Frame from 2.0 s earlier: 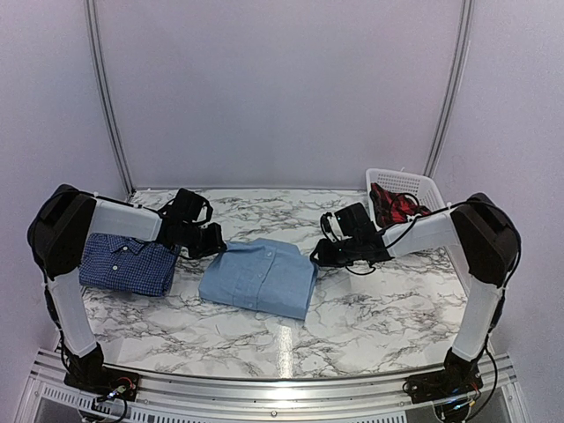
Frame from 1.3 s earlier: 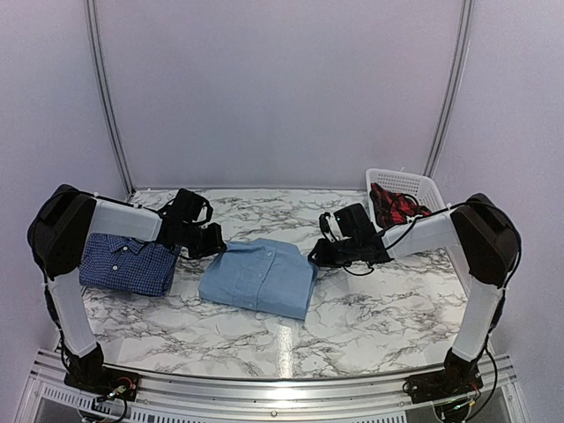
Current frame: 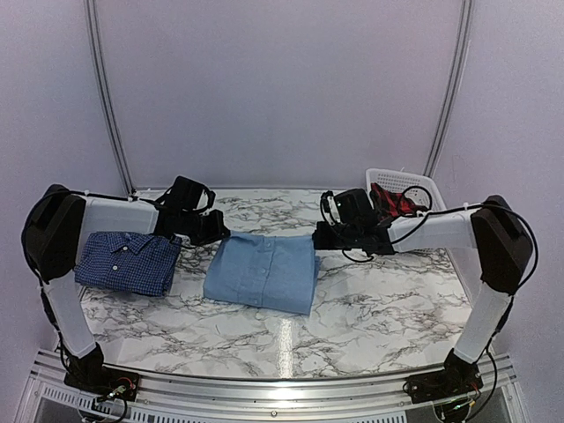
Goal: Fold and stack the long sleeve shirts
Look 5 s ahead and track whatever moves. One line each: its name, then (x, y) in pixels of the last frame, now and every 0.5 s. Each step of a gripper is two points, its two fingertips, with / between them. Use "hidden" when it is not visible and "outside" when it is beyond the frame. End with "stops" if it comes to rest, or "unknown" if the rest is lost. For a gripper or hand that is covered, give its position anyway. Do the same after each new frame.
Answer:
light blue shirt: (264, 271) (268, 266) (266, 262) (266, 262) (267, 262) (269, 263) (271, 265) (276, 271) (285, 283) stops
robot's left gripper: (228, 234)/(228, 234) (234, 235)/(234, 235) (236, 219)/(237, 218) (234, 220)/(238, 218) (222, 226)/(233, 223) (208, 253)/(222, 250) (210, 264)/(224, 261) (216, 290)/(230, 288) (218, 291)/(234, 288) (230, 292)/(242, 289) (239, 290)/(241, 290)
robot's right gripper: (314, 236)/(314, 236) (325, 243)/(325, 243) (319, 223)/(321, 223) (268, 269)/(275, 268) (287, 283)/(295, 283) (263, 263)/(281, 259) (264, 274)/(286, 268) (279, 291)/(302, 280) (289, 287)/(314, 277) (311, 291)/(333, 284) (317, 293)/(338, 288)

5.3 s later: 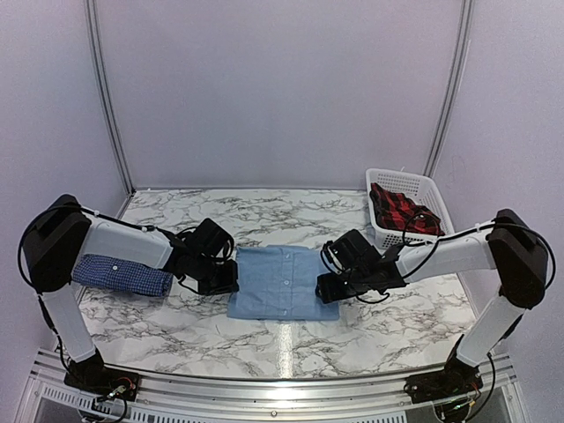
light blue shirt: (283, 282) (269, 280) (257, 278) (247, 273) (245, 233) (284, 250) (294, 255) (294, 253) (288, 252) (279, 251) (280, 267)
robot's left gripper: (236, 288)/(236, 288) (213, 280)/(213, 280) (209, 277)/(209, 277) (204, 267)/(204, 267) (217, 199)/(217, 199) (322, 269)/(333, 270) (280, 218)/(301, 216) (244, 240)/(264, 239) (257, 242)/(269, 241) (243, 240)/(244, 240) (229, 270)/(254, 271)
robot's right gripper: (317, 291)/(339, 286) (313, 290)/(331, 286) (310, 279)/(321, 277) (297, 285)/(307, 283) (248, 282)/(266, 277) (338, 253)/(360, 252) (331, 269)/(353, 268) (331, 261)/(350, 266) (329, 255)/(339, 258) (301, 235)/(301, 235) (327, 254)/(338, 254)

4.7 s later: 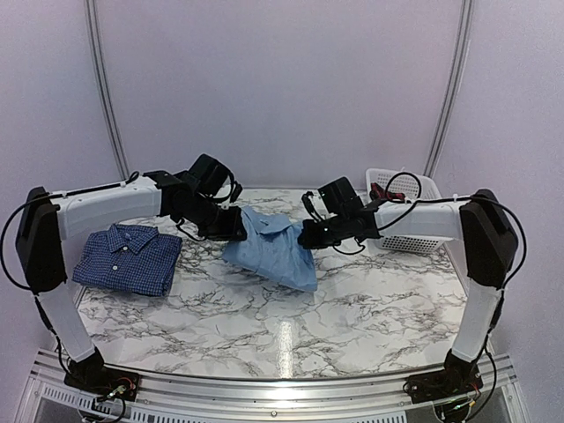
light blue shirt: (273, 249) (284, 277) (284, 277) (285, 277) (286, 278) (288, 278) (300, 278) (321, 278) stops
robot's left gripper: (240, 238)/(246, 238) (227, 267)/(250, 267) (223, 264)/(237, 262) (233, 262)/(240, 262) (235, 259)/(242, 258) (207, 247)/(216, 246) (159, 249)/(178, 245) (131, 274)/(152, 258) (146, 294)/(161, 270) (139, 296)/(153, 267) (151, 291)/(162, 270)
robot's right gripper: (300, 240)/(301, 240) (323, 256)/(335, 255) (317, 260)/(327, 258) (313, 277)/(323, 276) (335, 300)/(344, 299) (280, 256)/(292, 255) (265, 278)/(281, 278) (295, 274)/(316, 276) (279, 255)/(303, 252) (278, 259)/(306, 254) (289, 250)/(320, 244)

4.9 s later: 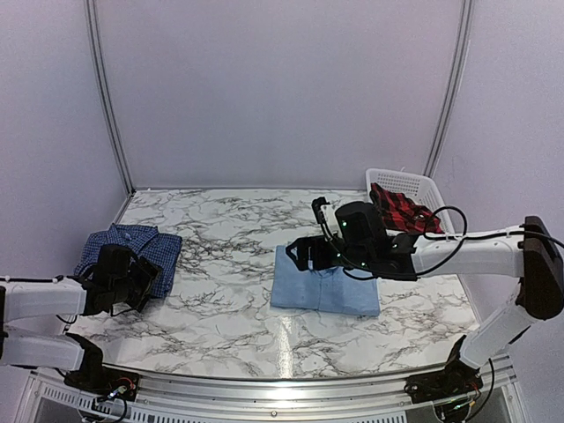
light blue shirt: (324, 278) (324, 278) (324, 278) (324, 278) (324, 278) (324, 278) (324, 278) (324, 278) (325, 278) (324, 268) (323, 254)
navy checked shirt: (129, 261) (131, 258) (144, 264) (185, 274) (206, 276) stops
robot's left gripper: (149, 293)/(161, 269) (159, 283)/(160, 282) (174, 289)/(174, 288) (216, 299)/(217, 298) (234, 311)/(249, 298) (227, 291)/(251, 281) (254, 268)/(280, 264) (267, 277)/(288, 277) (274, 275)/(292, 275) (291, 278)/(292, 278) (296, 258)/(296, 258)
robot's right gripper: (287, 250)/(318, 245) (295, 245)/(326, 240) (297, 248)/(329, 242) (309, 251)/(341, 246) (333, 256)/(365, 255) (351, 253)/(380, 255) (367, 260)/(391, 265) (365, 275)/(385, 279) (362, 274)/(379, 277) (365, 276)/(366, 276) (361, 256)/(361, 256)

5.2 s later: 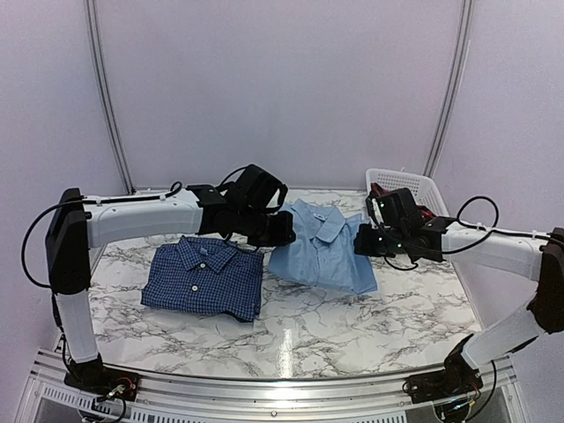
light blue shirt: (323, 249) (267, 250) (220, 260) (203, 268) (201, 276) (201, 277) (202, 277) (202, 277) (188, 277) (150, 282) (123, 292)
navy checked shirt: (204, 279) (204, 279) (204, 279) (204, 280) (204, 281) (204, 281) (204, 281) (204, 281) (191, 282) (155, 288) (128, 297)
robot's left gripper: (293, 238)/(294, 238) (228, 239)/(229, 239) (177, 245)/(178, 244) (165, 258)/(165, 258) (139, 265)/(164, 260) (151, 238)/(176, 233) (227, 249)/(255, 247) (273, 265)/(301, 263) (255, 269)/(282, 265) (210, 273)/(237, 267) (178, 288)/(205, 281)
robot's right gripper: (354, 242)/(354, 242) (307, 239)/(307, 239) (249, 250)/(249, 250) (241, 260)/(241, 260) (248, 265)/(263, 264) (255, 272)/(269, 271) (301, 244)/(320, 245) (321, 230)/(353, 233) (323, 233)/(356, 235) (320, 235)/(355, 237) (317, 241)/(351, 242)

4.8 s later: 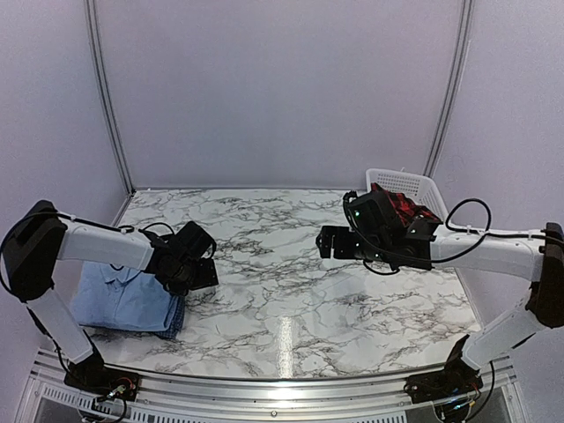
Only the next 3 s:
robot's left gripper: (186, 285)/(213, 278) (177, 287)/(204, 281) (195, 263)/(224, 259) (204, 220)/(238, 217) (198, 195)/(232, 193) (194, 193)/(229, 190) (192, 191)/(227, 188)
robot's right gripper: (318, 240)/(352, 241) (315, 244)/(349, 245) (315, 241)/(350, 242) (317, 218)/(352, 218) (333, 185)/(369, 187) (333, 182)/(370, 183) (332, 181)/(369, 182)

